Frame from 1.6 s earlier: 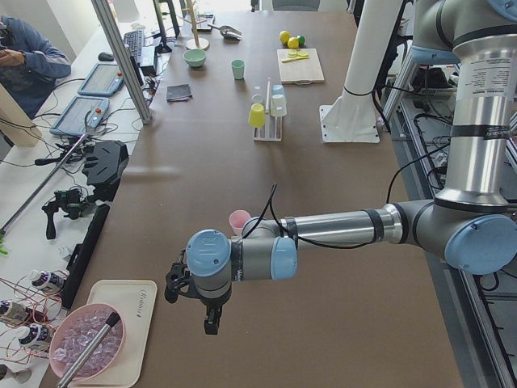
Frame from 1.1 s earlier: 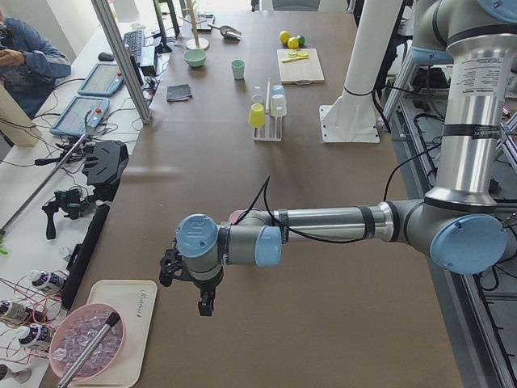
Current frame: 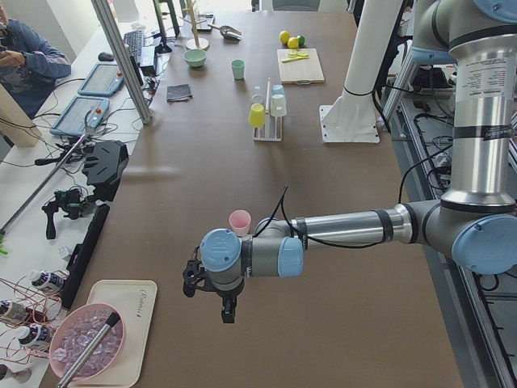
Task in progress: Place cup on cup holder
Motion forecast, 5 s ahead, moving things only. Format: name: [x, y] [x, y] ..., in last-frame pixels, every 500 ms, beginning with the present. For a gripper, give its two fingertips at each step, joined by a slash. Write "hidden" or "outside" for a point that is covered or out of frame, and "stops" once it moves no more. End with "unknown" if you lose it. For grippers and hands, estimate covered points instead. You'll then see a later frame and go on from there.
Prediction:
robot's left gripper: [231, 314]/[234, 283] [234, 317]/[237, 285] [227, 308]/[231, 277] [203, 267]/[208, 241] [197, 245]/[204, 223] [203, 231]/[215, 213] [208, 223]/[223, 207] [216, 220]/[231, 204] [221, 219]/[238, 205] [222, 222]/[240, 208] [226, 222]/[245, 210]
robot's right gripper: [252, 14]/[255, 6] [252, 14]/[255, 6] [252, 14]/[255, 6] [253, 14]/[255, 6] [253, 14]/[255, 7] [253, 14]/[255, 7] [253, 14]/[255, 7] [249, 15]/[251, 8] [239, 28]/[239, 22] [234, 45]/[235, 39] [224, 56]/[224, 48]

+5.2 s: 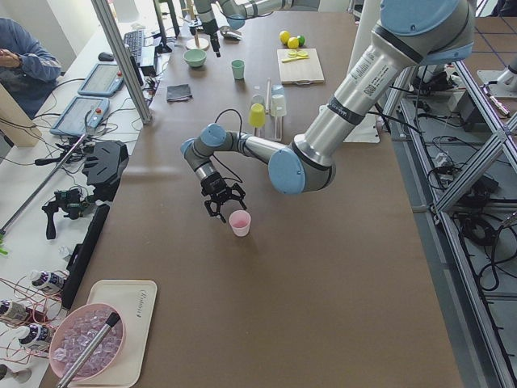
pink cup: [240, 223] [240, 223] [240, 223] [240, 223] [240, 223] [240, 223] [240, 222] [241, 221] [242, 204] [248, 186] [250, 166]
robot's left gripper: [227, 223]/[246, 211] [230, 225]/[249, 213] [230, 227]/[250, 215] [231, 228]/[251, 217] [231, 229]/[251, 218] [232, 230]/[252, 219] [234, 230]/[253, 220] [236, 227]/[251, 219] [237, 208]/[250, 201] [246, 192]/[256, 185] [251, 177]/[260, 168]
robot's right gripper: [219, 59]/[218, 51] [219, 68]/[217, 59] [222, 72]/[219, 64] [222, 75]/[219, 67] [224, 76]/[220, 68] [231, 78]/[226, 70] [234, 78]/[230, 70] [236, 78]/[231, 70] [237, 79]/[233, 71] [240, 80]/[235, 72] [241, 78]/[238, 72]

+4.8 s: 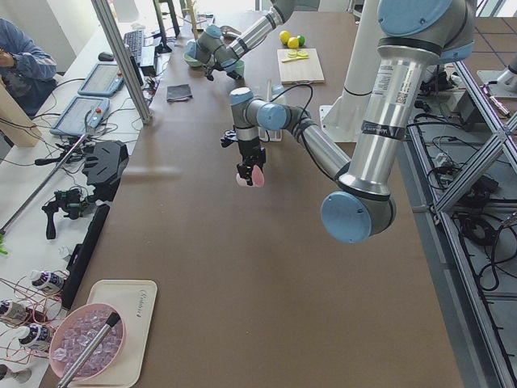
pink cup: [250, 176] [250, 154] [250, 132] [250, 110] [259, 103] [269, 95] [276, 93] [280, 95] [279, 95] stops
green cup: [237, 70] [230, 63] [223, 56] [217, 49] [214, 54] [211, 59] [214, 60] [222, 57] [227, 60] [234, 68] [240, 74]
robot's left gripper: [250, 185]/[260, 177] [254, 164]/[262, 154] [248, 142]/[257, 133] [248, 122]/[257, 114] [256, 111]/[264, 102] [264, 107]/[271, 98] [275, 105]/[281, 97] [279, 107]/[285, 99] [275, 107]/[280, 98] stops
robot's right gripper: [241, 79]/[236, 71] [240, 76]/[237, 70] [228, 64]/[225, 58] [218, 60]/[214, 55] [213, 65]/[208, 60] [211, 67]/[205, 63] [215, 74]/[209, 71] [223, 66]/[215, 64] [226, 65]/[217, 64] [235, 73]/[225, 71] [242, 80]/[230, 79]

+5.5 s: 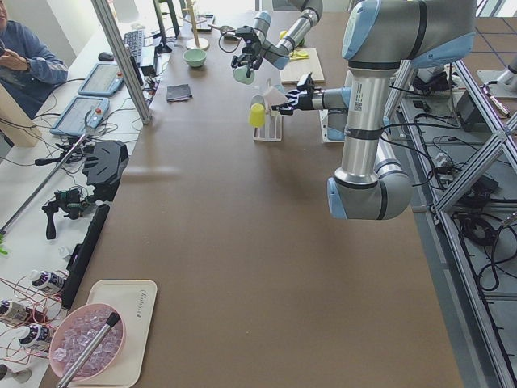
pink cup: [275, 97] [275, 98] [275, 99] [275, 104] [277, 116] stops
green cup: [243, 75] [247, 78] [251, 82] [254, 84] [255, 85] [256, 89] stops
robot's left gripper: [272, 108]/[277, 99] [272, 109]/[277, 100] [272, 109]/[277, 101] [272, 111]/[277, 103] [272, 113]/[279, 102] [271, 113]/[278, 101] [263, 111]/[271, 99] [245, 116]/[253, 104] [223, 137]/[232, 125] [208, 176]/[213, 159] [207, 216]/[208, 196]
robot's right gripper: [245, 78]/[233, 78] [251, 83]/[239, 83] [254, 88]/[242, 89] [256, 86]/[244, 87] [257, 86]/[244, 86] [257, 81]/[241, 83] [248, 74]/[232, 74] [225, 67]/[212, 65] [215, 70]/[207, 65] [224, 61]/[220, 53] [237, 46]/[234, 36]

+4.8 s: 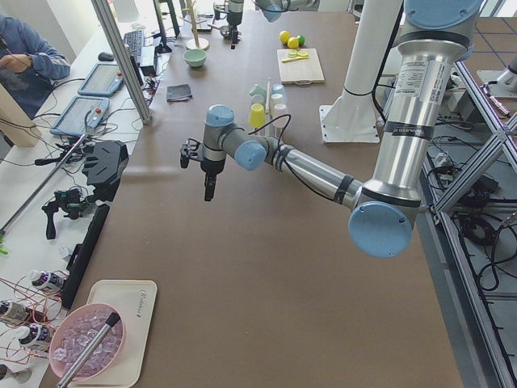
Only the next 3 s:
robot's left gripper: [207, 199]/[209, 181] [203, 239]/[204, 217] [196, 286]/[200, 258] [207, 329]/[211, 296] [220, 329]/[222, 296] [248, 330]/[247, 297] [256, 328]/[253, 294]
robot's right gripper: [231, 52]/[229, 42] [242, 38]/[238, 28] [248, 24]/[245, 15] [250, 13]/[250, 6] [252, 9]/[254, 3] stops

